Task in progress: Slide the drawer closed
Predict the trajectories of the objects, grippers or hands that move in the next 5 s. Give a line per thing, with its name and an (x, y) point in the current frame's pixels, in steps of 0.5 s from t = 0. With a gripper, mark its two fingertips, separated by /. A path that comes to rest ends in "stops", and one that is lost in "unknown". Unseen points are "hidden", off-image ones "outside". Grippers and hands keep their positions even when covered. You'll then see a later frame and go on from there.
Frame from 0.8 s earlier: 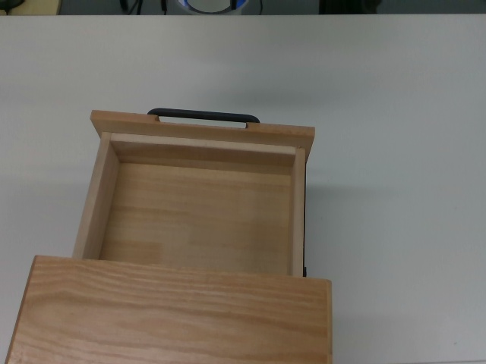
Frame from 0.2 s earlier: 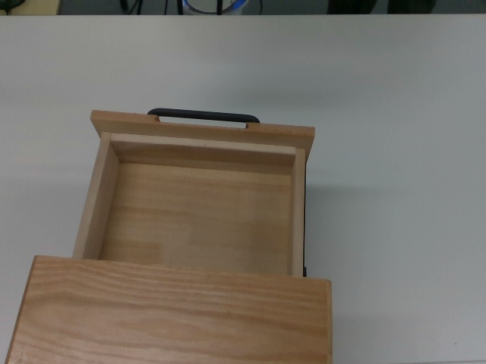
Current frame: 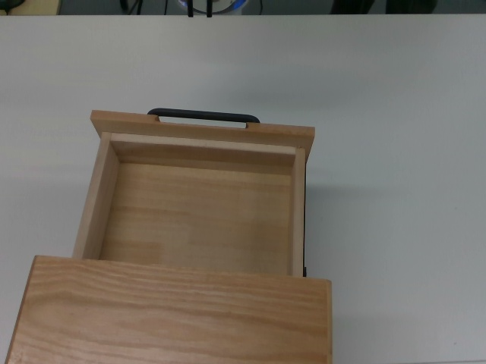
wooden drawer with black handle: (197, 200) (197, 200) (197, 201) (196, 213) (190, 271) (182, 330) (180, 346) stops
gripper: (191, 13)/(210, 13) (201, 32)/(202, 32) (206, 96)/(207, 96) (218, 123)/(218, 123) (216, 179)/(216, 179) (202, 239)/(203, 239) (190, 264)/(190, 264) (182, 246)/(183, 246) (186, 170)/(186, 170) (203, 72)/(203, 72) (179, 34)/(211, 35)

